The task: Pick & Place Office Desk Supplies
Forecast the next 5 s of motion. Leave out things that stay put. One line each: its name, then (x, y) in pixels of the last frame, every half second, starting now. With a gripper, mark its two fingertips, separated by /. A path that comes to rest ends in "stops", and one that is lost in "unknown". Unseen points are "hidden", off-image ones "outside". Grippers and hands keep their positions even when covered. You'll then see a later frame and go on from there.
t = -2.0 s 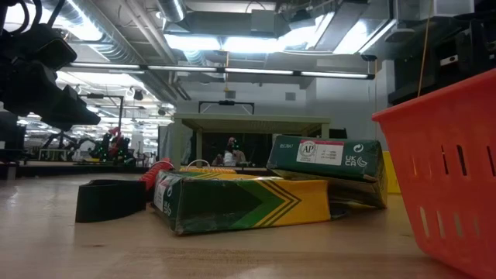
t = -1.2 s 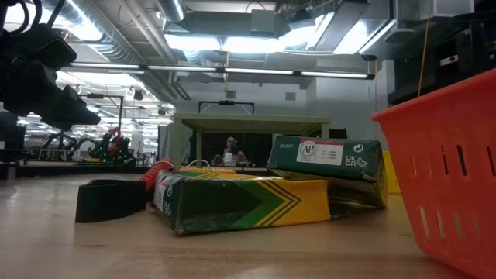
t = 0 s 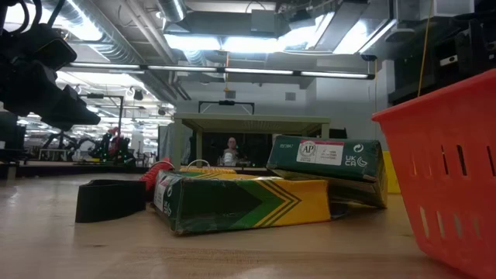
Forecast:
left gripper: (100, 120)/(67, 129) (100, 120)/(67, 129) (100, 120)/(67, 129) (100, 120)/(67, 129) (100, 120)/(67, 129) (100, 120)/(67, 129) (100, 120)/(67, 129) (100, 120)/(67, 129) (114, 104)/(72, 117) (126, 63)/(69, 93) (127, 46)/(79, 84)
right gripper: (425, 85)/(442, 62) (425, 85)/(442, 62) (425, 85)/(442, 62) (425, 85)/(442, 62) (425, 85)/(442, 62) (425, 85)/(442, 62) (425, 85)/(442, 62) (426, 64)/(444, 38) (424, 63)/(441, 40) (413, 42)/(438, 13) (403, 23)/(435, 0)

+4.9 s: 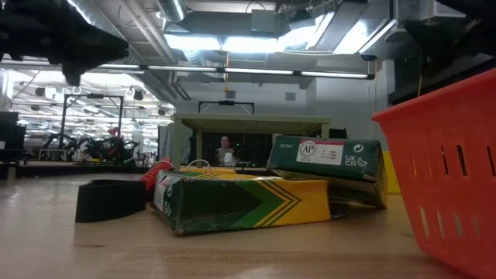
left gripper: (129, 49)/(75, 85) (121, 33)/(93, 80) (161, 106)/(153, 109) (144, 161)/(132, 162) (125, 178)/(112, 179) (104, 139)/(92, 141) (84, 101)/(71, 103) (71, 78)/(59, 81) outside outside outside
right gripper: (405, 25)/(436, 0) (395, 17)/(429, 0) (380, 44)/(390, 19) (379, 45)/(389, 19) (378, 45)/(389, 20) (378, 46)/(388, 21) stops

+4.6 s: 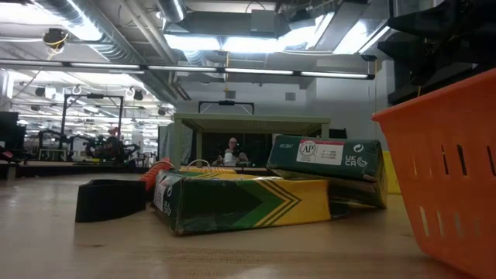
left gripper: outside outside (170, 131)/(159, 136) (181, 147)/(169, 154) (197, 146)/(190, 151) (187, 172)/(170, 175) (166, 151)/(154, 153) (112, 81)/(101, 84) outside outside outside

